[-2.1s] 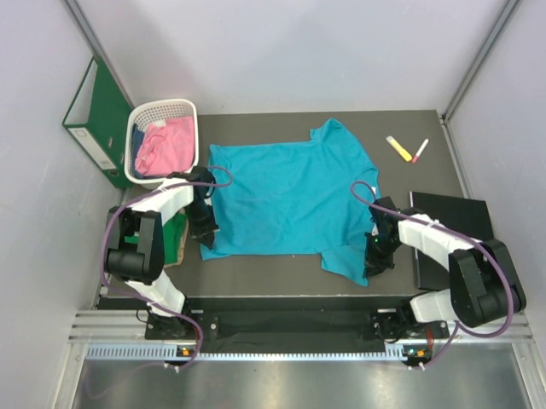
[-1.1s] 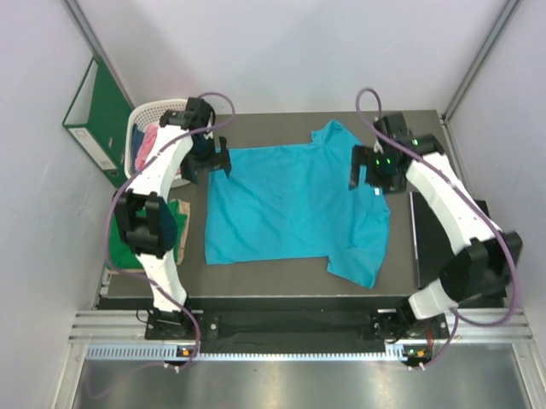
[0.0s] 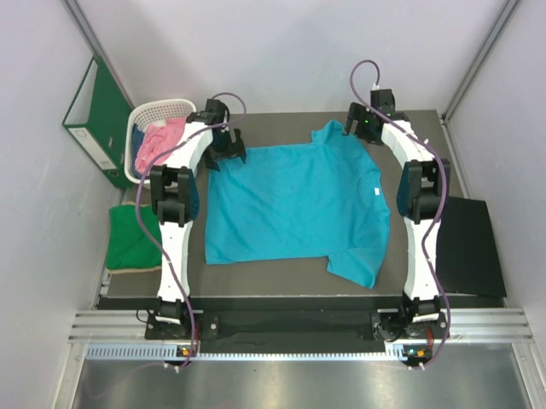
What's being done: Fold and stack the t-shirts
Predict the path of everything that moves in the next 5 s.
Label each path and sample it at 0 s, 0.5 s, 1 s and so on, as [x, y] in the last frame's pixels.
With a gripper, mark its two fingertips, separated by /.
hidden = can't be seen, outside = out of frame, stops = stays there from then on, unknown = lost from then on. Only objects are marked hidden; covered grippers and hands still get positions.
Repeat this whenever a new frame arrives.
robot's left gripper: [220, 170]/[243, 162] [222, 169]/[244, 159] [223, 165]/[237, 157] [229, 161]/[229, 161] [229, 161]/[229, 161] [228, 162]/[230, 161] [218, 161]/[236, 151] [210, 158]/[229, 150] [208, 158]/[228, 151] [213, 159]/[213, 159] [213, 158]/[213, 158]
robot's right gripper: [343, 134]/[366, 141] [337, 121]/[357, 131] [337, 124]/[349, 131] [337, 126]/[343, 130] [343, 116]/[359, 127] [339, 120]/[349, 128] [336, 120]/[346, 128] [336, 121]/[344, 127] [330, 122]/[336, 127] [331, 129]/[331, 129] [334, 127]/[334, 128]

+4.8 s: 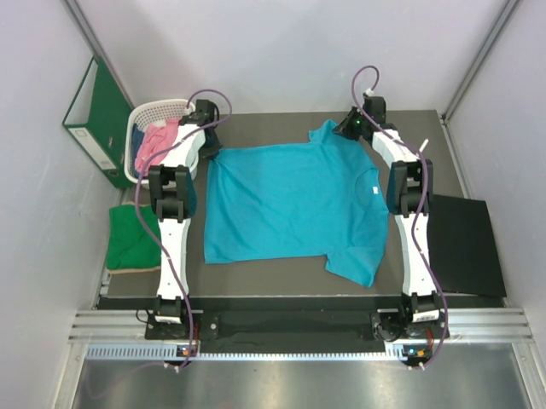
turquoise t-shirt: [301, 202] [301, 202] [301, 202] [301, 202] [301, 202] [301, 201] [301, 197] [301, 200] [302, 212] [302, 217] [302, 218]
robot's left gripper: [213, 159]/[213, 159] [214, 158]/[214, 158] [215, 158]/[215, 158] [215, 158]/[215, 158] [215, 158]/[215, 158] [215, 158]/[215, 158] [214, 148]/[214, 148] [214, 160]/[214, 160] [215, 178]/[215, 178] [217, 189]/[217, 189] [204, 205]/[229, 195]
robot's right gripper: [332, 131]/[332, 131] [333, 120]/[341, 125] [334, 119]/[343, 124] [331, 126]/[339, 130] [335, 128]/[335, 128] [335, 127]/[335, 127] [342, 102]/[342, 102] [349, 121]/[349, 121] [358, 150]/[358, 150] [361, 186]/[361, 186] [362, 211]/[362, 211]

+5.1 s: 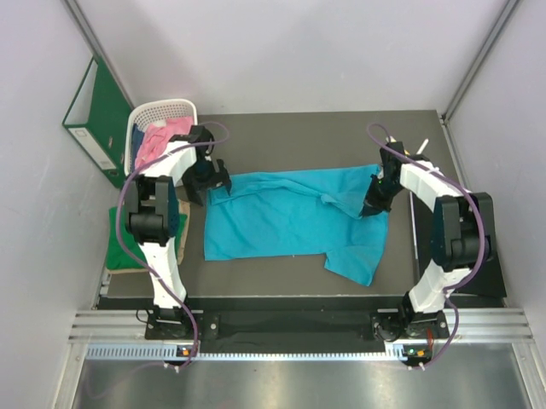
turquoise t-shirt: [302, 218] [302, 219] [302, 219] [302, 219] [302, 219] [302, 219] [302, 219] [302, 219] [302, 219] [302, 217] [302, 207]
robot's left gripper: [203, 204]/[228, 195] [205, 189]/[230, 179] [241, 176]/[258, 175] [252, 179]/[252, 179] [245, 187]/[245, 187] [242, 202]/[242, 202] [235, 210]/[235, 210] [229, 184]/[231, 183] [207, 185]/[227, 180] [204, 194]/[224, 189] [219, 181]/[219, 181]
robot's right gripper: [362, 216]/[362, 216] [357, 216]/[381, 225] [349, 185]/[374, 194] [343, 185]/[367, 194] [341, 184]/[365, 193] [340, 183]/[364, 192] [343, 185]/[369, 193] [363, 169]/[389, 179] [362, 175]/[385, 183] [368, 177]/[370, 178] [370, 169]/[370, 169]

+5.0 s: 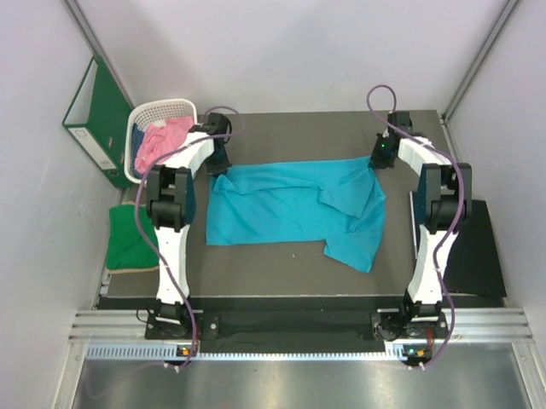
turquoise t-shirt: [302, 206] [305, 193] [305, 193] [305, 193] [305, 193] [305, 193] [305, 192] [304, 189] [302, 182] [300, 176] [299, 174]
robot's left gripper: [220, 179]/[220, 179] [216, 167]/[237, 162] [200, 160]/[228, 152] [205, 238]/[229, 224] [210, 233]/[232, 216] [210, 227]/[231, 210] [214, 218]/[223, 211] [218, 209]/[218, 209] [215, 175]/[215, 175] [218, 167]/[218, 167] [217, 166]/[217, 166]
robot's right gripper: [370, 166]/[371, 166] [364, 150]/[375, 155] [386, 139]/[412, 153] [371, 220]/[387, 243] [360, 241]/[366, 260] [364, 243]/[369, 254] [370, 248]/[370, 248] [375, 229]/[375, 229] [380, 195]/[380, 195] [376, 160]/[376, 160] [372, 148]/[372, 148]

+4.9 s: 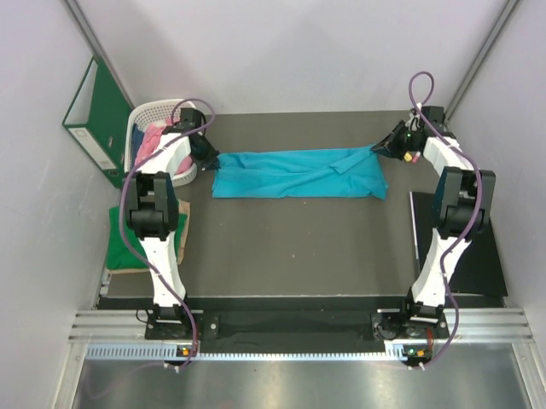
robot's left gripper: [218, 168]/[218, 168] [209, 166]/[227, 149] [206, 162]/[226, 145] [210, 163]/[231, 148] [210, 169]/[231, 155] [211, 174]/[233, 161] [216, 157]/[241, 149] [225, 159]/[225, 159] [222, 159]/[222, 159] [223, 160]/[223, 160] [230, 179]/[230, 179]
robot's right gripper: [373, 150]/[373, 150] [366, 145]/[370, 149] [357, 132]/[367, 142] [334, 173]/[334, 173] [340, 172]/[340, 172] [342, 154]/[342, 154] [362, 161]/[372, 169] [375, 186]/[384, 201] [371, 189]/[377, 204] [367, 182]/[368, 183] [363, 159]/[364, 160]

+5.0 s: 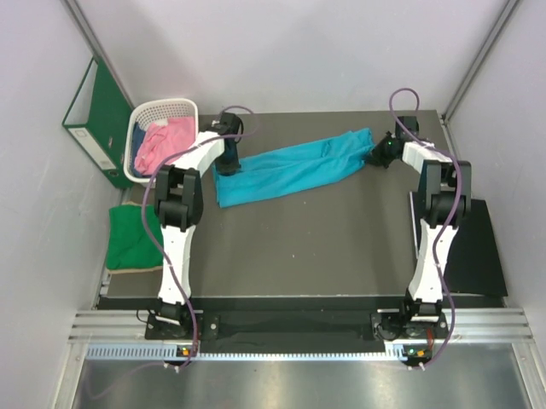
turquoise t-shirt: [293, 168] [293, 187] [293, 196] [293, 196] [293, 196] [293, 196] [296, 204] [300, 213] [301, 209] [303, 204] [304, 203]
robot's left gripper: [230, 179]/[230, 179] [244, 227]/[244, 227] [258, 249]/[258, 249] [228, 217]/[257, 217] [221, 225]/[245, 219] [229, 234]/[237, 232] [238, 244]/[238, 244] [257, 268]/[257, 268] [272, 263]/[272, 263] [277, 262]/[278, 261] [271, 242]/[296, 236]
robot's right gripper: [363, 159]/[364, 160] [356, 154]/[357, 155] [337, 149]/[342, 152] [344, 155]/[353, 159] [345, 163]/[358, 170] [344, 171]/[357, 179] [345, 171]/[364, 183] [339, 162]/[358, 175] [333, 157]/[335, 158] [322, 137]/[325, 140] [324, 147]/[342, 157]

